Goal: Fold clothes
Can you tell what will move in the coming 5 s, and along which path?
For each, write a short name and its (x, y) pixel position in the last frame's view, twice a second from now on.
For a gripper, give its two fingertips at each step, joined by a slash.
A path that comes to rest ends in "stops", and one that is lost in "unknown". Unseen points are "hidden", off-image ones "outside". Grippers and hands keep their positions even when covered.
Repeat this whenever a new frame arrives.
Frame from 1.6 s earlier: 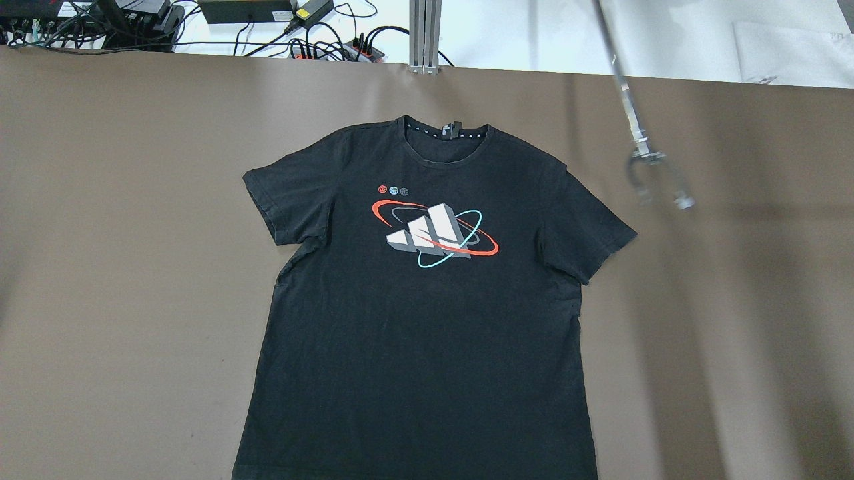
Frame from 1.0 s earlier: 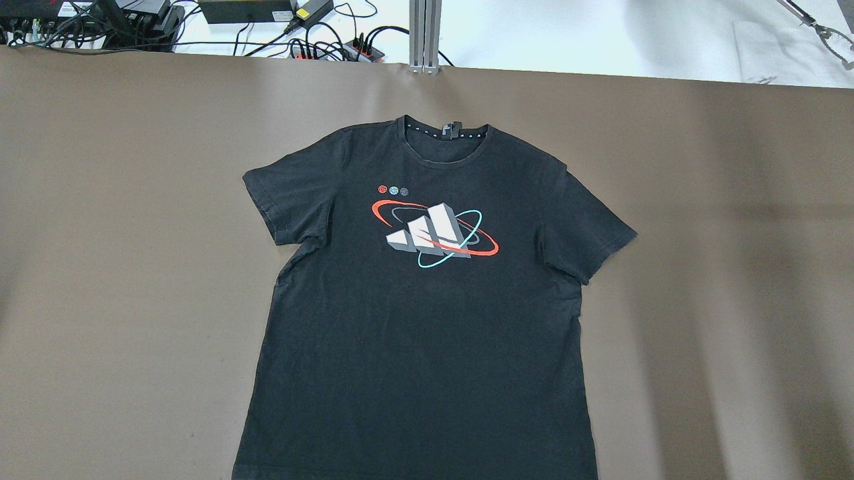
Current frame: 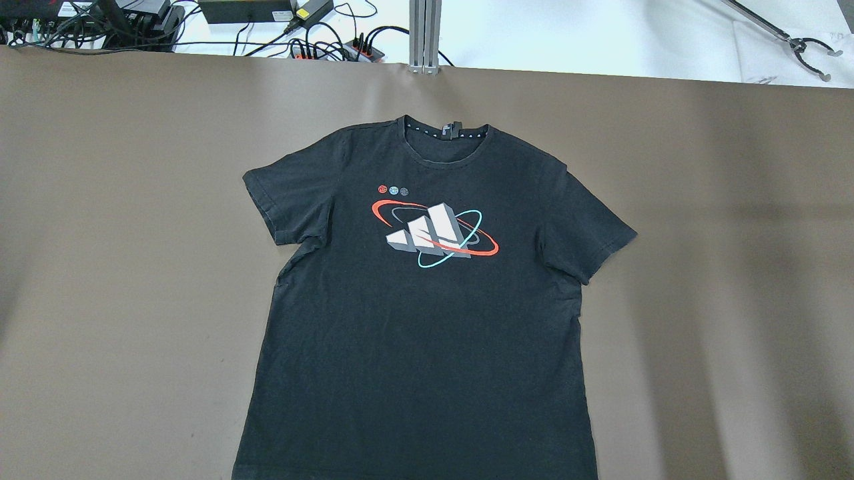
robot's right gripper: outside outside outside (746, 221)/(795, 221) (649, 228)/(689, 237) (632, 224)/(657, 234) (627, 224)/(649, 233) (624, 230)/(643, 237) (626, 232)/(634, 235) (605, 215)/(605, 215) (561, 188)/(561, 188)

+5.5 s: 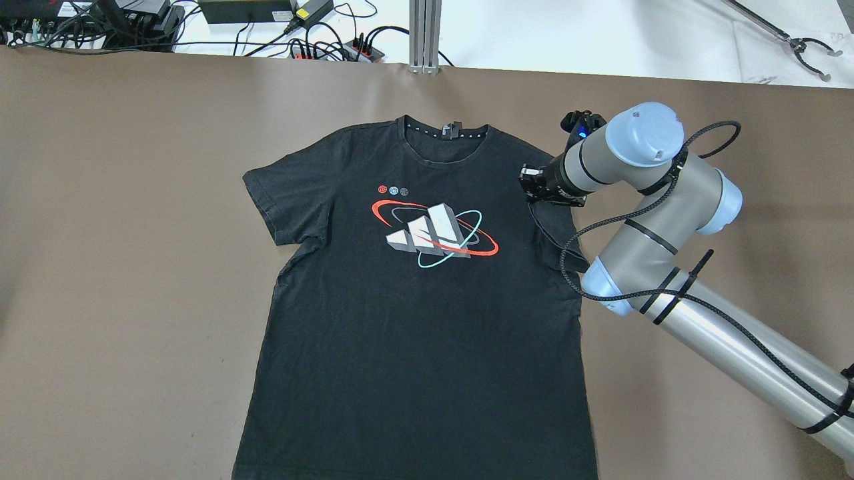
robot's left gripper: outside outside outside outside outside outside outside outside outside (114, 130)/(151, 138) (200, 149)/(228, 153)
robot's right gripper: (530, 199)/(530, 199) (515, 193)/(515, 193) (500, 202)/(505, 204) (494, 205)/(530, 220) (512, 227)/(551, 242) (517, 251)/(557, 266) (529, 265)/(569, 279) (550, 280)/(593, 296) stops

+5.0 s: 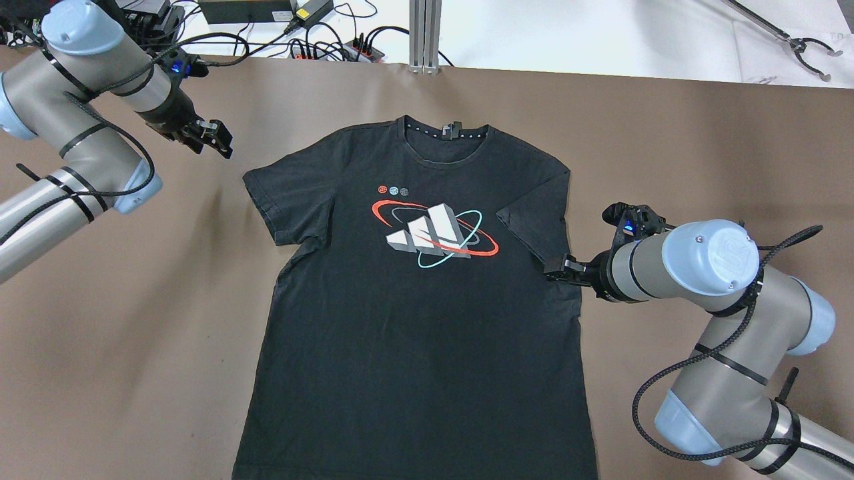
robot's left gripper: (201, 149)/(229, 154) (234, 178)/(249, 180) (242, 178)/(255, 181) (249, 178)/(253, 178) (291, 174)/(291, 174) (340, 186)/(341, 186) (352, 194)/(353, 194) (358, 189)/(359, 189) (359, 190)/(360, 190) (344, 186)/(365, 184) (319, 204)/(358, 200)

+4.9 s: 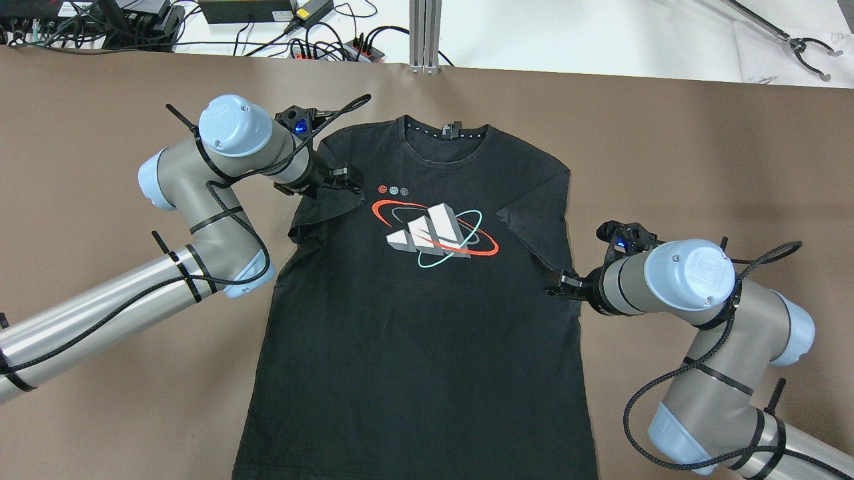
robot's left gripper: (319, 196)/(359, 192) (310, 229)/(350, 226) (311, 247)/(352, 244) (287, 274)/(329, 271) (286, 311)/(332, 303) (273, 337)/(319, 330) (267, 356)/(313, 349) (264, 356)/(311, 350) (262, 355)/(308, 348) (248, 374)/(295, 363) (220, 441)/(265, 426)
robot's right gripper: (552, 291)/(597, 306) (552, 290)/(597, 305) (552, 290)/(597, 305) (559, 292)/(604, 308) (575, 328)/(619, 353) (596, 380)/(642, 410) (576, 453)/outside outside outside outside outside

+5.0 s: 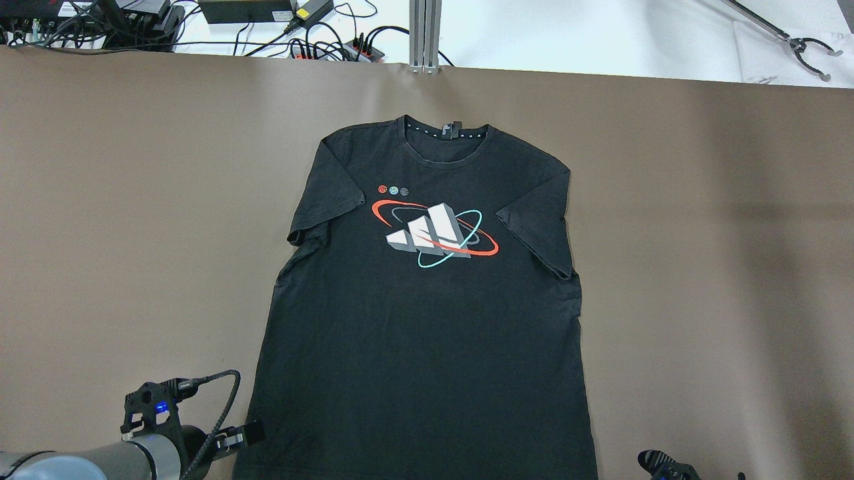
black printed T-shirt: (427, 307) (427, 307) (427, 307) (427, 307) (428, 310) (428, 314) (430, 304) (432, 279) (435, 255) (436, 241) (438, 229)
robot's left gripper: (219, 442)/(265, 427) (230, 467)/(251, 460) (231, 479)/(247, 474) (240, 477)/(241, 477) (233, 479)/(233, 479) outside (248, 430)/(249, 430) (267, 317)/(268, 316) (250, 245)/(250, 245) (246, 211)/(247, 211) (278, 166)/(279, 166)
robot's right gripper: outside outside outside outside outside outside (609, 454)/(609, 454) (597, 342)/(597, 343) (634, 277)/(635, 277) (637, 231)/(638, 231) (618, 190)/(618, 190)

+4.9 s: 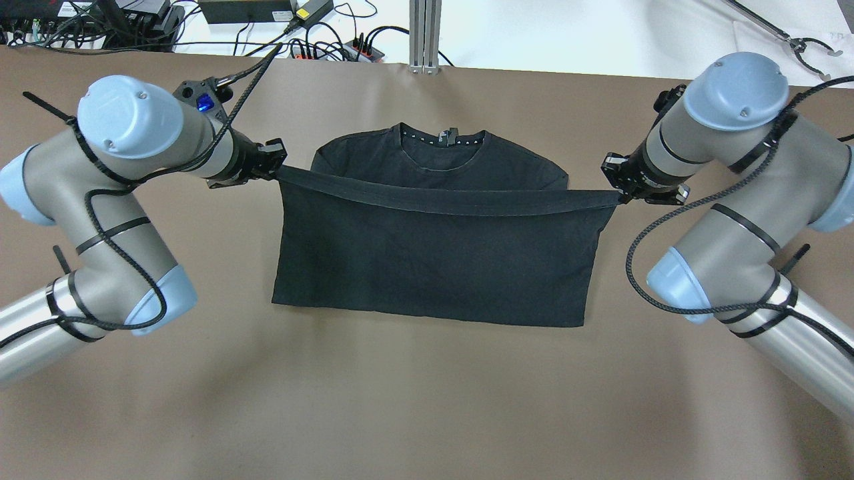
black printed T-shirt: (438, 231) (439, 224) (439, 216) (437, 214) (436, 213) (436, 213) (436, 213) (436, 213) (439, 222) (465, 272) (470, 332)
robot's left gripper: (272, 175)/(273, 174) (301, 148)/(302, 148) (302, 144)/(303, 144) (280, 134)/(297, 127) (276, 134)/(299, 123) (280, 128)/(302, 117) (281, 124)/(304, 112) stops
robot's right gripper: (623, 199)/(624, 199) (599, 171)/(600, 171) (593, 163)/(594, 163) (579, 150)/(603, 161) (586, 206)/(615, 221) (580, 273)/(608, 288) (574, 288)/(597, 302) (579, 287)/(587, 292) (582, 302)/(583, 303) (596, 374)/(597, 374) outside

